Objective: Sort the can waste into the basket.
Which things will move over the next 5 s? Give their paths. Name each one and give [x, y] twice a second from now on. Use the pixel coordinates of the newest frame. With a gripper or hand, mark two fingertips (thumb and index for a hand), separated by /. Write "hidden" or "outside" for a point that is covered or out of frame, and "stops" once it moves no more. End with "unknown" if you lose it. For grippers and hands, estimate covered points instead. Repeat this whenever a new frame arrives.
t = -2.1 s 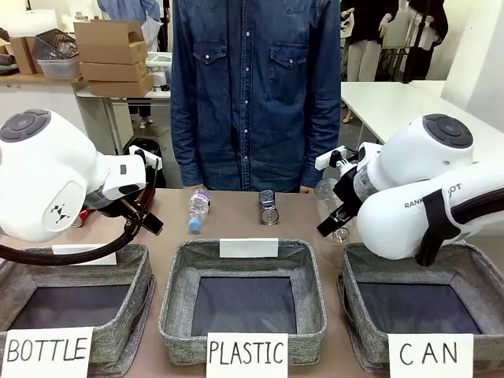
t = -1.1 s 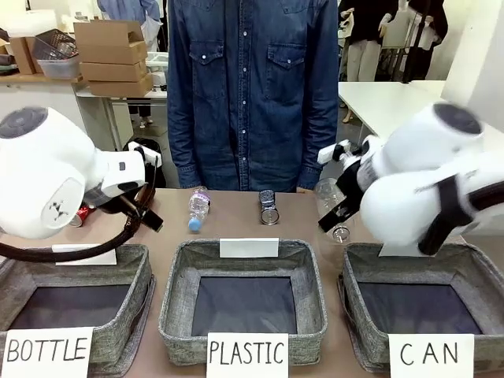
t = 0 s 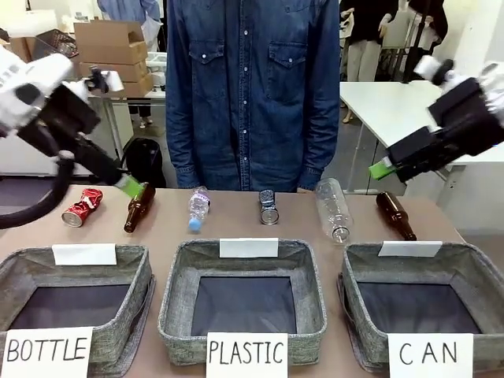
large clear plastic bottle: [333, 209] [333, 209] [333, 209] [333, 209] [326, 201] [282, 126] [243, 55] [227, 180] [236, 300] [240, 298] [240, 298]
hand on the right: [297, 204]/[302, 216] [297, 204]/[303, 216] [298, 202]/[304, 214] [307, 184]/[321, 196] [306, 187]/[327, 193] [280, 113]/[290, 133] [265, 59]/[242, 82] [239, 159]/[246, 203] [227, 262]/[248, 282] [247, 196]/[257, 215] [270, 168]/[271, 181]
robot's left gripper: [134, 192]/[125, 177] [45, 137]/[80, 153] [28, 119]/[60, 143] [24, 116]/[62, 141] stops
robot's right gripper: [399, 177]/[374, 172] [435, 172]/[440, 126] [439, 160]/[450, 109] [443, 163]/[454, 112] [412, 173]/[407, 128] [417, 171]/[399, 134] [486, 191]/[470, 151] [419, 177]/[395, 147] [477, 182]/[456, 147] [414, 171]/[388, 145] [445, 170]/[421, 140]

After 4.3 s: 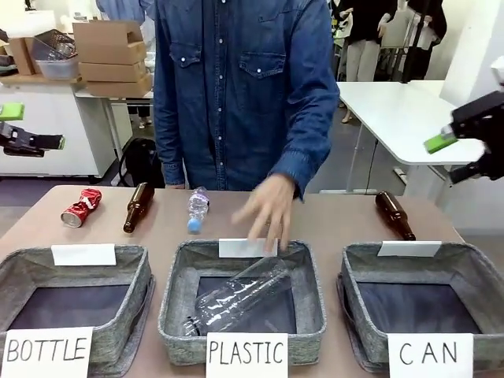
small plastic bottle with blue cap: [198, 209] [198, 209] [198, 209] [198, 209] [198, 209] [198, 209] [197, 196] [203, 141] [213, 116] [222, 92] [201, 205]
crushed black can: hidden [269, 207] [269, 207] [269, 207] [269, 207] [268, 207] [267, 207] [271, 207] [294, 204] [316, 202] [347, 200]
hand on the left: [184, 202]/[177, 213] outside outside outside outside [197, 174]/[192, 183] [209, 192]/[192, 198] [216, 143]/[197, 157] [217, 112]/[213, 133] [218, 82]/[228, 108] [213, 186]/[206, 214]
hand on the right: [234, 220]/[250, 243] [268, 160]/[268, 175] [274, 179]/[277, 191] [279, 194]/[285, 203] outside outside outside outside outside [291, 202]/[297, 213] [293, 199]/[299, 210]
robot's right gripper: [442, 179]/[418, 149] [439, 168]/[416, 138] [392, 167]/[360, 145] [298, 189]/[266, 176] [294, 192]/[262, 179] [290, 206]/[259, 200] [277, 212]/[247, 208] [272, 213]/[260, 212] [277, 212]/[264, 210] [305, 209]/[293, 205] [352, 210]/[342, 202]

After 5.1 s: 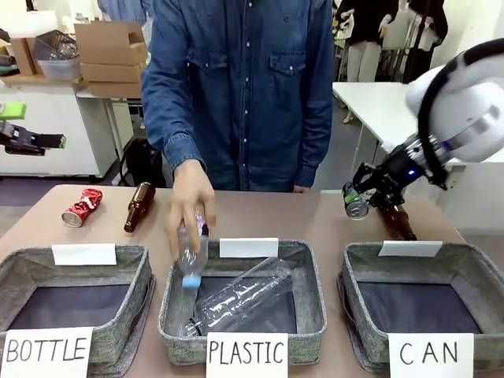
small plastic bottle with blue cap: [193, 246] [200, 295] stops
crushed black can: [354, 200] [391, 220] [462, 259] [467, 250] [436, 300] [426, 312] stops
brown glass bottle: [395, 215] hidden [395, 215] [395, 215] [395, 215] [395, 215] [395, 215] [377, 209] [359, 203] [341, 198] [294, 126]
hand on the left: [211, 225]/[196, 252] [222, 276]/[205, 303] [220, 181]/[213, 190] [206, 184]/[199, 188] [194, 201]/[186, 210] outside outside outside outside outside outside
hand on the right: [294, 198]/[299, 209] [294, 194]/[299, 204] [293, 203]/[299, 213] outside [284, 202]/[290, 212] [280, 203]/[286, 213] [283, 202]/[289, 212] [300, 196]/[311, 207] [317, 190]/[333, 202] [334, 184]/[354, 197] [295, 122]/[293, 133]
robot's right gripper: [356, 210]/[346, 201] [396, 235]/[384, 225] outside/[489, 287] [479, 261]/[461, 263] [494, 254]/[454, 257] [500, 252]/[452, 255] [472, 242]/[429, 221] [428, 188]/[412, 138] [431, 202]/[408, 156] stops

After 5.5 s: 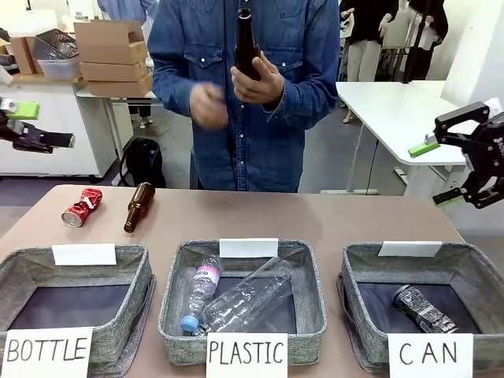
brown glass bottle: [247, 54] [234, 44] [182, 119] [121, 214] [60, 309] [58, 307] stops
hand on the left: [221, 94]/[226, 115] [231, 53]/[246, 65] [188, 117]/[189, 132] [131, 207]/[114, 228] [74, 297]/[39, 324] [158, 218]/[144, 233] [205, 175]/[204, 184] [199, 188]/[195, 197] [192, 201]/[185, 211] [179, 171]/[170, 185] [156, 196]/[140, 203]
hand on the right: [255, 59]/[232, 69] [266, 92]/[243, 115] [276, 125]/[261, 144] [285, 157]/[281, 170] [294, 190]/[300, 196] [290, 199]/[296, 208] [286, 205]/[292, 215] [284, 204]/[289, 215] [281, 204]/[286, 214] outside outside
robot's left gripper: [49, 117]/[79, 140] [113, 120]/[122, 143] outside/[3, 146] outside outside outside outside [23, 150]/outside [30, 157]/[3, 146] [65, 157]/[47, 146] [34, 158]/[19, 151]

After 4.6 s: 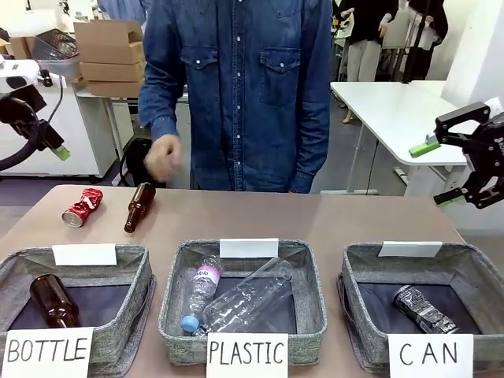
brown glass bottle: [140, 206] [138, 208] [200, 109] [198, 65] [128, 178] [108, 238] [88, 298] [86, 298] stops
brown glass bottle: [57, 306] [57, 306] [57, 306] [57, 306] [56, 306] [55, 306] [53, 307] [51, 308] [48, 308] stops
hand on the left: [176, 163]/[167, 178] [151, 204]/[133, 209] [206, 114]/[201, 123] [178, 72]/[193, 65] [139, 164]/[124, 190] [123, 218]/[104, 235] [107, 272]/[83, 280] [137, 247]/[119, 256] [166, 221]/[154, 231] [191, 201]/[183, 211] [196, 200]/[188, 211]
robot's left gripper: [64, 157]/[46, 148] [23, 157]/[11, 150] outside [59, 152]/[52, 145] [25, 147]/[17, 146] [26, 154]/[15, 154] outside [38, 174]/[28, 171] [76, 191]/[63, 188] [94, 199]/[75, 196] [97, 203]/[78, 200]

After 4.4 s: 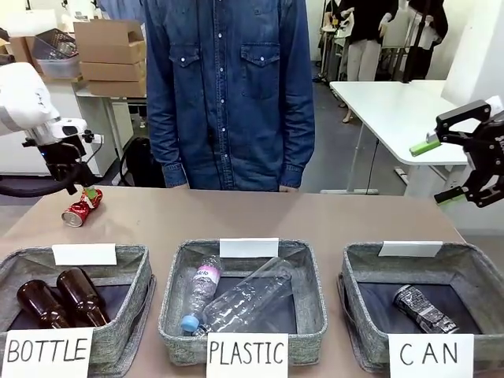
crushed red can: [83, 207] [81, 206] [79, 205] [72, 203] [57, 197] [42, 192] [36, 196] [94, 189] [191, 169] [288, 150] [349, 182]
hand on the left: [190, 201]/[182, 211] [195, 201]/[187, 211] [200, 200]/[192, 211] [204, 200]/[196, 211] [206, 201]/[198, 212] [209, 201]/[201, 212] [208, 202]/[200, 213] stops
hand on the right: [280, 200]/[285, 211] [284, 202]/[289, 213] [287, 204]/[293, 214] [290, 205]/[295, 215] outside outside outside outside outside outside outside
robot's left gripper: [92, 197]/[75, 193] [97, 203]/[77, 200] [92, 204]/[83, 202] [93, 202]/[84, 201] [91, 191]/[83, 190] [60, 173]/[64, 165] [46, 218]/[60, 204] [47, 209]/[60, 196] [115, 174]/[125, 160] [287, 149]/[298, 135] [364, 212]/[378, 203]
robot's right gripper: [434, 200]/[411, 154] [434, 200]/[411, 154] [434, 200]/[411, 154] [434, 200]/[411, 154] [434, 200]/[411, 154] [435, 199]/[411, 153] [435, 200]/[411, 153] [435, 200]/[411, 153] [454, 195]/[430, 149] outside outside

